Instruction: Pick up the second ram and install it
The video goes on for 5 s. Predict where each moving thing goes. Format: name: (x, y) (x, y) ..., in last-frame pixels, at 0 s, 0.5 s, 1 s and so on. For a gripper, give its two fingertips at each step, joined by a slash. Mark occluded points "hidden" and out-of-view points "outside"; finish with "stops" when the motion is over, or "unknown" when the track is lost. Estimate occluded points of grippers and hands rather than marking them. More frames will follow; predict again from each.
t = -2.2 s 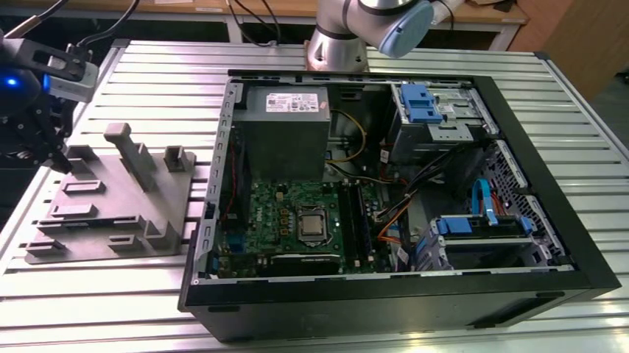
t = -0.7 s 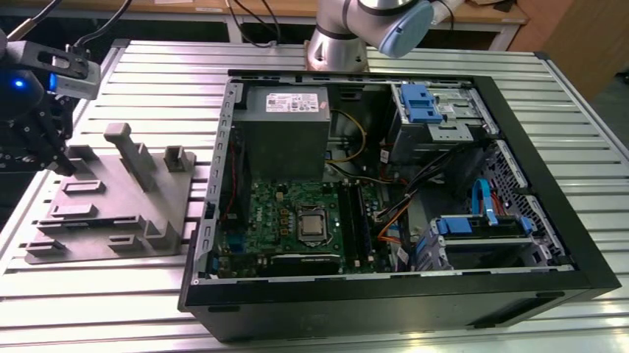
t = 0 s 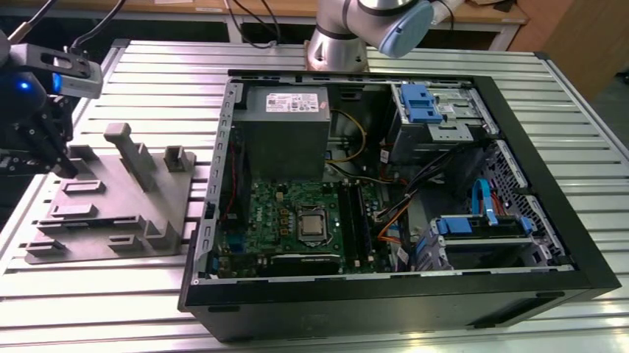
gripper: (70, 175)/(70, 175) (72, 177)/(72, 177) (74, 179)/(74, 179) (74, 181)/(74, 181) (73, 184)/(73, 184) (70, 189)/(70, 189) (69, 195)/(69, 195) (69, 196)/(69, 196) (69, 197)/(69, 197) (72, 200)/(72, 200) (75, 202)/(75, 202)

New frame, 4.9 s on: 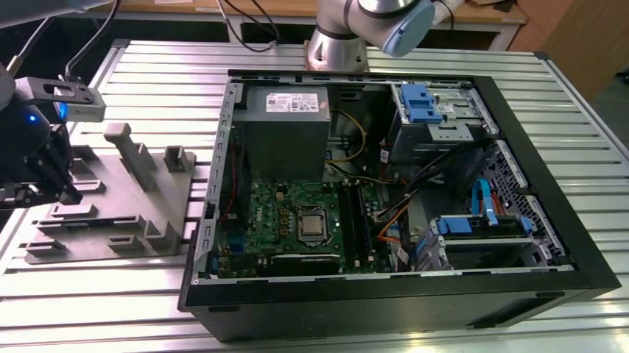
gripper: (74, 201)/(74, 202) (77, 203)/(77, 203) (79, 206)/(79, 206) (81, 209)/(81, 210) (81, 211)/(81, 211) (81, 213)/(81, 213) (83, 215)/(83, 216) (84, 217)/(84, 217) (83, 217)/(83, 217) (83, 217)/(83, 217) (85, 212)/(81, 222)

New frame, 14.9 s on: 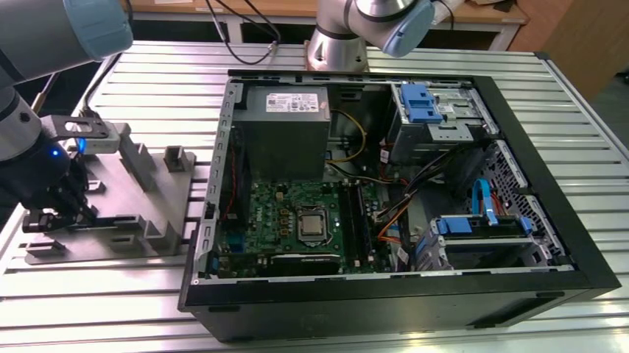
dark RAM stick: (87, 223) (87, 222) (87, 221) (87, 221) (86, 220) (86, 220) (85, 218) (83, 216) (80, 213) (78, 210) (75, 207)
gripper: (89, 220)/(88, 221) (89, 220)/(88, 221) (88, 219)/(87, 220) (87, 219)/(87, 220) (87, 219)/(87, 220) (87, 218)/(86, 219) (85, 216)/(84, 217) (82, 214)/(82, 215) (79, 211)/(79, 212) (76, 208)/(75, 209) (73, 205)/(72, 206)

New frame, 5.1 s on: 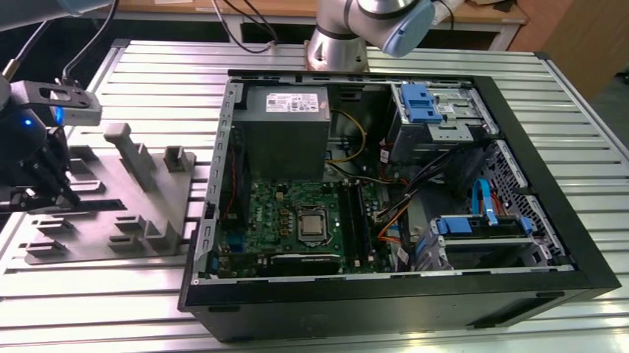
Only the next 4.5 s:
dark RAM stick: (75, 207) (72, 204) (68, 200) (63, 195) (58, 190) (53, 184) (48, 178) (44, 173) (39, 169) (37, 167)
gripper: (72, 204)/(71, 205) (68, 200)/(68, 201) (65, 197)/(64, 198) (61, 193)/(60, 194) (54, 186)/(53, 187) (47, 179)/(46, 180) (41, 174)/(40, 175) (37, 169)/(36, 171) (32, 164)/(31, 166) (26, 159)/(25, 160)

